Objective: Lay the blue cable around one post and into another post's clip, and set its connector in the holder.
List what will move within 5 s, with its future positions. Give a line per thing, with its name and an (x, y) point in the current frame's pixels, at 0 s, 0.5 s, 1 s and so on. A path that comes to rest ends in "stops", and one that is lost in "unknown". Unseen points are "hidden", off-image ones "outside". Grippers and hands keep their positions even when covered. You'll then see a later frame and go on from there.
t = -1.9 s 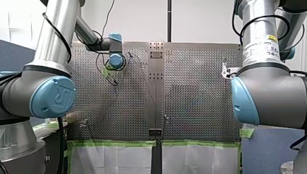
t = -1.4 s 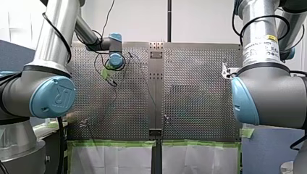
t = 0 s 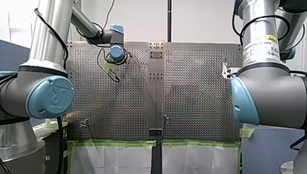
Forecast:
robot's left gripper: (122, 60) (123, 60) (125, 58) (125, 56) (126, 50) (125, 49) (128, 46) (130, 52) (131, 52) (131, 52) (127, 52)

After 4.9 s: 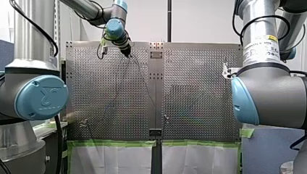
robot's left gripper: (129, 52) (127, 52) (127, 52) (127, 52) (127, 51) (128, 53) (129, 63) (130, 85) (127, 97) (123, 115) (119, 118)

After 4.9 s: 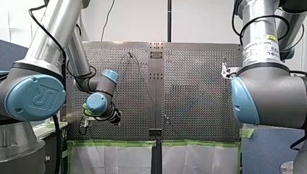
robot's left gripper: (118, 119) (123, 112) (125, 105) (126, 100) (127, 94) (125, 92) (123, 97) stops
robot's right gripper: (228, 74) (228, 74) (228, 74) (227, 74) (227, 74) (227, 74) (227, 74) (226, 74) (224, 74) (223, 74) (221, 76)

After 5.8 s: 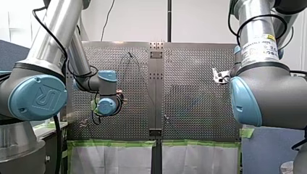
robot's left gripper: (121, 98) (121, 98) (121, 98) (122, 102) (121, 107) (119, 108) stops
robot's right gripper: (219, 80) (217, 83) (208, 80) (197, 87) (188, 94) (178, 102) (167, 103) (159, 104) (145, 105) (152, 110) (160, 110)

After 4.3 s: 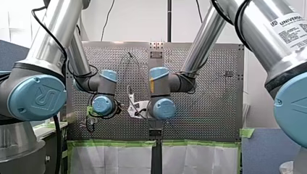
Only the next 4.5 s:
robot's right gripper: (146, 108) (158, 109) (161, 110) stops

